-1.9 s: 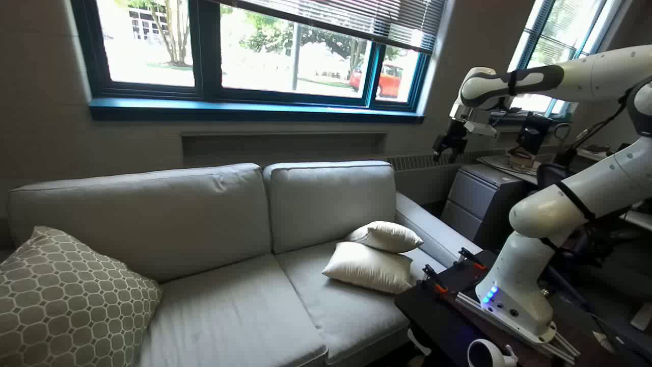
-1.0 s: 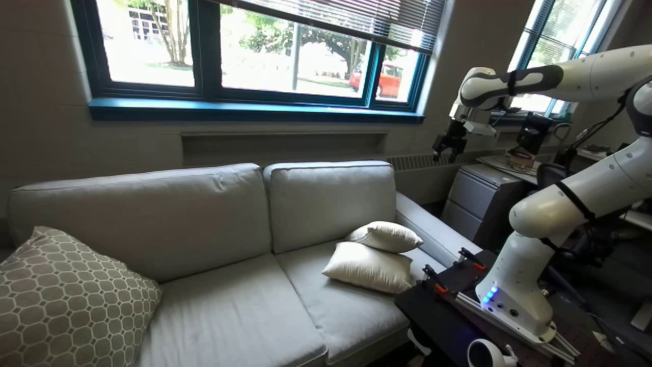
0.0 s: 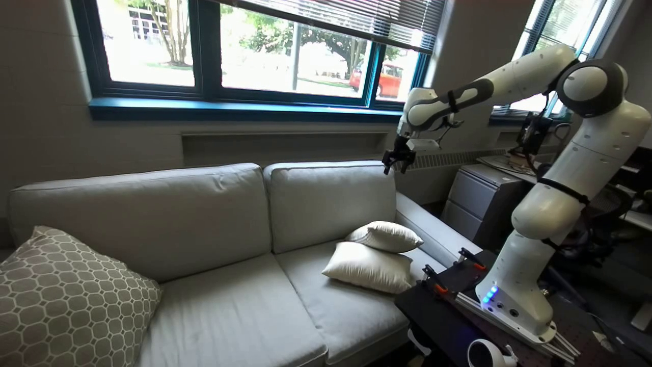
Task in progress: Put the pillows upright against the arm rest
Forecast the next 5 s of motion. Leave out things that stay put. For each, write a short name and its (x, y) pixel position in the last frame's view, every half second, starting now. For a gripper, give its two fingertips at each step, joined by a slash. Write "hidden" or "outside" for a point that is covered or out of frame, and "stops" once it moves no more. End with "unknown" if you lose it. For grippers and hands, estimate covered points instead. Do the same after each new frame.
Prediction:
gripper: (403, 172)/(387, 173) (387, 186)/(371, 192) (378, 199)/(365, 209) (377, 216)/(365, 227) (383, 228)/(374, 242) (379, 221)/(373, 236) (374, 204)/(369, 220) (375, 207)/(369, 222) (376, 214)/(370, 229) (375, 220)/(369, 234) (377, 223)/(372, 237)

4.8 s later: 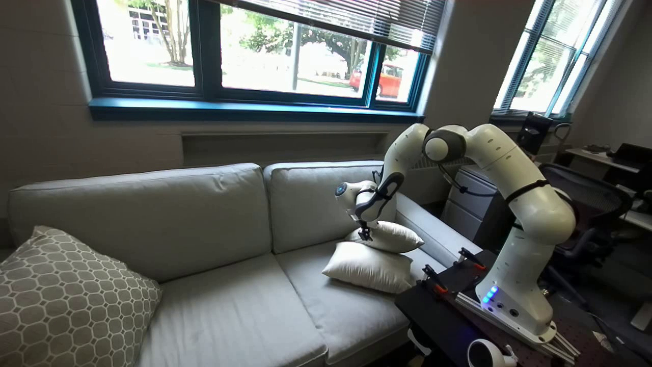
small white pillow: (386, 236) (388, 230) (389, 223) (403, 226) (419, 229) (425, 231) (427, 234) (431, 241) (433, 245) stops
gripper: (377, 223)/(371, 238) (377, 220)/(374, 230) (383, 204)/(382, 205) (414, 200)/(413, 200) (442, 211)/(441, 211) (445, 217)/(444, 216) (450, 217)/(449, 217) (459, 233)/(457, 233) (468, 245)/(467, 245) (470, 240)/(460, 238) (462, 215)/(444, 213)

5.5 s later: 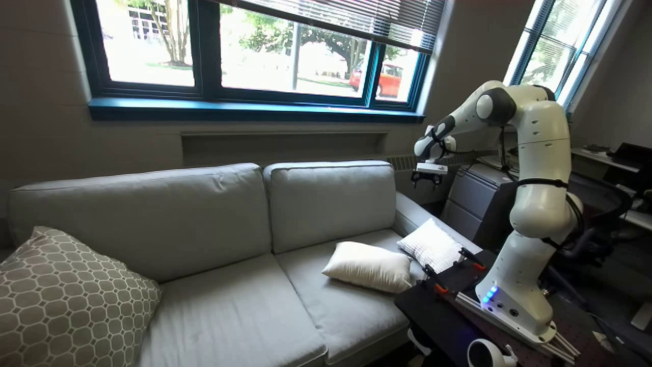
gripper: (434, 190)/(416, 188) (404, 166)/(386, 162) (391, 150)/(373, 146) (370, 176)/(352, 177) (368, 181)/(351, 183) (357, 193)/(340, 195) (339, 229)/(322, 231) (326, 252)/(311, 260) (327, 268)/(317, 282) (337, 264)/(335, 280) (339, 257)/(342, 273)

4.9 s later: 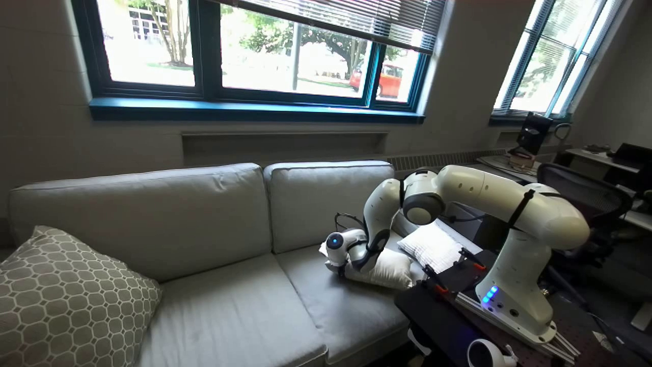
cream pillow: (374, 265) (374, 257) (376, 252) (380, 245) (391, 239) (398, 238) (400, 238) (408, 236) (403, 233) (384, 233) (377, 233)
gripper: (338, 259)/(341, 275) (338, 240)/(343, 250) (342, 232)/(343, 234) (356, 216)/(356, 217) (381, 203)/(381, 204) (396, 203)/(395, 204) (400, 208)/(399, 208) (417, 204)/(416, 205) (420, 198)/(419, 199) (420, 191)/(419, 191) (399, 198)/(393, 201)

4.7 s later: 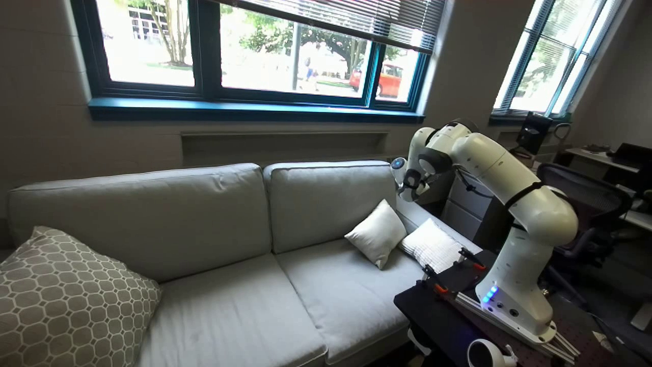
gripper: (413, 195)/(412, 196) (383, 199)/(374, 204) (356, 208)/(340, 211) (350, 215)/(333, 217) (347, 215)/(330, 218) (353, 220)/(338, 221) (361, 230)/(346, 228) (366, 226)/(352, 223) (361, 230)/(349, 223) (346, 228)/(335, 220) (348, 233)/(335, 226)

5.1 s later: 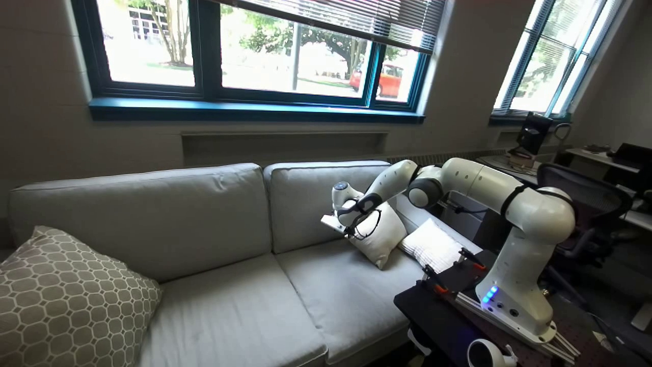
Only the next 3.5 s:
gripper: (349, 235)/(336, 228) (364, 242)/(350, 239) (368, 226)/(354, 225) (364, 221)/(349, 220) (371, 228)/(357, 225) (372, 236)/(361, 232) (367, 232)/(363, 230) (367, 234)/(366, 233)

